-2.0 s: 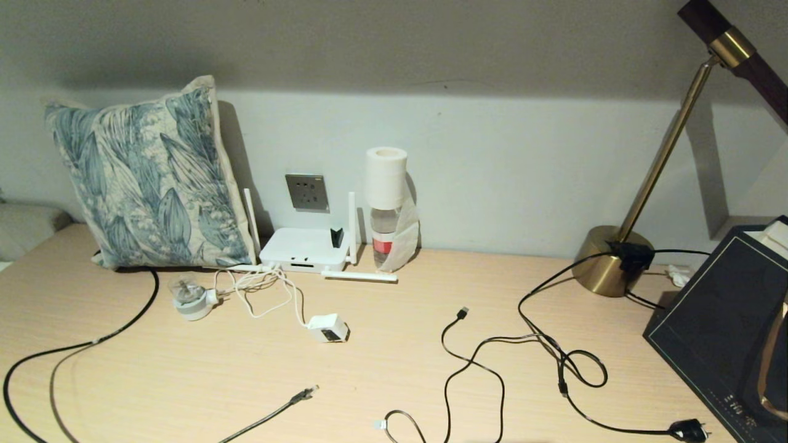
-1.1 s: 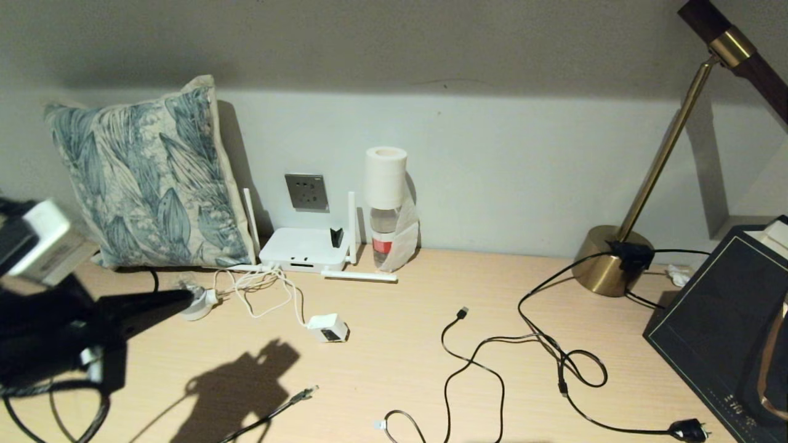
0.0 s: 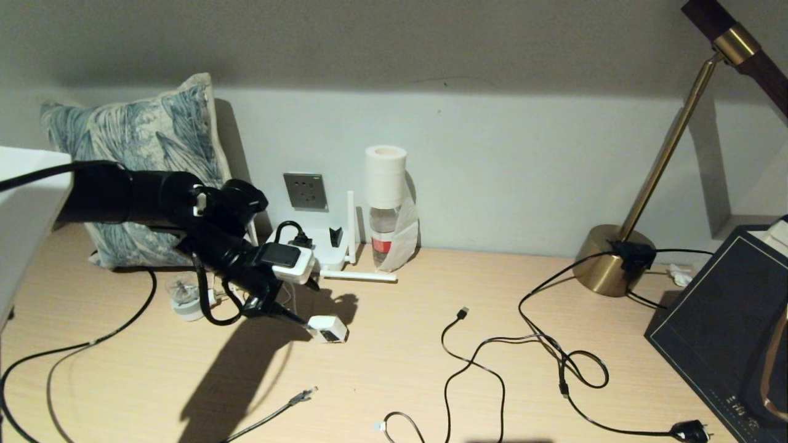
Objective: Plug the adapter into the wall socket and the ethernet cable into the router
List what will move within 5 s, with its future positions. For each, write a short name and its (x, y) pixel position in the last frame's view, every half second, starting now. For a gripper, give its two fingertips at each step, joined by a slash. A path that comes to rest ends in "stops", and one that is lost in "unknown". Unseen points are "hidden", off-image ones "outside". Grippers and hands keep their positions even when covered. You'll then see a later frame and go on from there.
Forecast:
white power adapter: (327, 327) (327, 327) (327, 327) (327, 327) (327, 327) (327, 327) (328, 326) (330, 319) (330, 298) (302, 202) (268, 202)
robot's left gripper: (328, 280)/(316, 313) (339, 291)/(324, 337) (343, 289)/(327, 338) (350, 282)/(337, 330) (350, 285)/(337, 333) (353, 289)/(341, 337) (353, 293)/(343, 337) (350, 309)/(348, 321) (350, 288)/(348, 302) (322, 195)/(328, 207) (280, 162)/(291, 154)

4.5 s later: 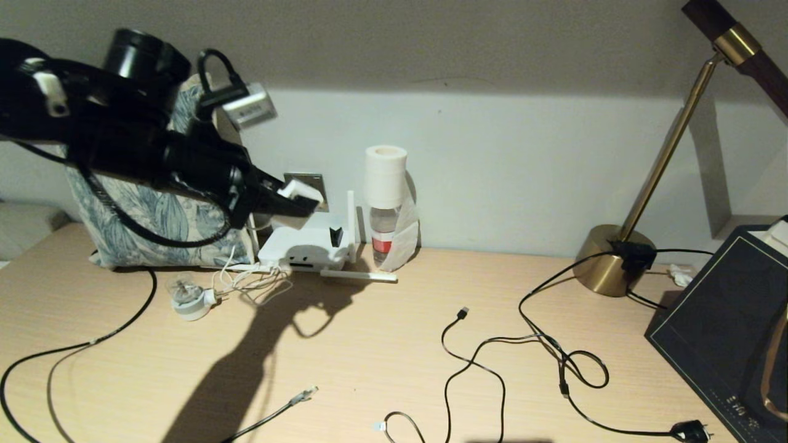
white power adapter: (300, 196) (265, 202) (230, 209) (262, 231) (287, 237) (287, 220) (287, 204) (289, 204) (286, 206) (288, 204) (292, 203)
robot's left gripper: (320, 188)/(326, 199) (277, 170)/(289, 161) (244, 195)/(258, 194) (274, 217)/(289, 221) (301, 227)/(314, 230) (300, 208)/(312, 211) (302, 190)/(314, 193) (304, 191)/(316, 193) (300, 192)/(312, 194) (303, 189)/(315, 192) (307, 190)/(319, 193)

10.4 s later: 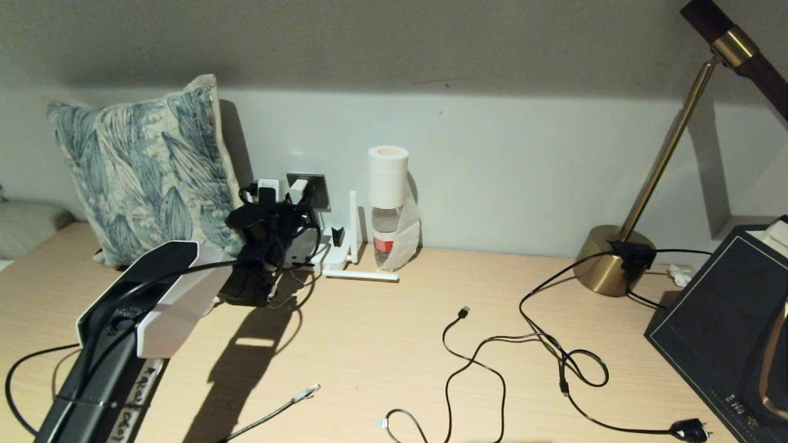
robot's left gripper: (313, 178)/(324, 179) (317, 179)/(328, 180) (320, 183)/(331, 184) (322, 182)/(333, 183) (322, 182)/(333, 183) (314, 181)/(341, 183) (300, 188)/(337, 191) (285, 183)/(329, 187) (272, 188)/(322, 211) (274, 295)/(296, 363) (284, 352)/(270, 431)

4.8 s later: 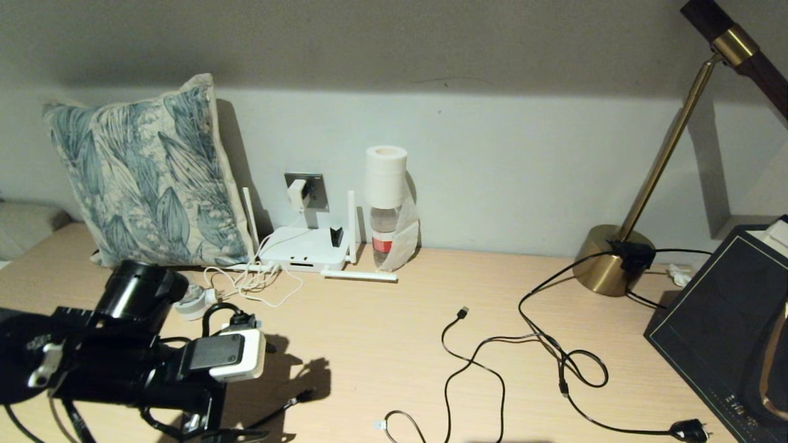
black ethernet cable: (96, 342) (96, 342) (96, 342) (96, 342) (97, 343) (105, 359) (113, 374) (148, 351) (175, 332) (196, 319) (204, 317)
robot's left gripper: (279, 341)/(273, 421) (295, 358)/(280, 433) (306, 351)/(298, 416) (310, 350)/(303, 413) (312, 354)/(307, 404) (308, 381)/(307, 383) (311, 372)/(311, 374) (347, 293)/(347, 295) (386, 233)/(386, 235) (416, 225)/(416, 227) (442, 210)/(442, 213)
robot's right gripper: outside outside outside outside outside outside outside outside outside outside (581, 247)/(580, 249)

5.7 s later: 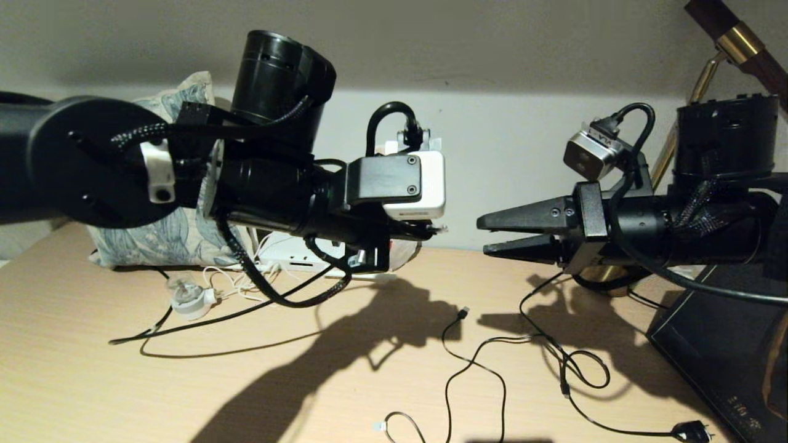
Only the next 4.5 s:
robot's left gripper: (448, 218)/(448, 220) (455, 221)/(455, 223) (457, 229)/(457, 232) (462, 226)/(462, 229) (462, 228)/(462, 230) (463, 225)/(463, 228) (460, 225)/(460, 228) (460, 225)/(460, 228) (461, 222)/(461, 225) (462, 222)/(462, 238)
robot's right gripper: (494, 218)/(497, 245) (469, 209)/(474, 241) (457, 201)/(465, 239) (450, 199)/(458, 229) (453, 225)/(454, 225) (453, 227)/(454, 232) (452, 214)/(460, 243) (456, 219)/(461, 239) (457, 229)/(458, 232) (456, 230)/(456, 233)

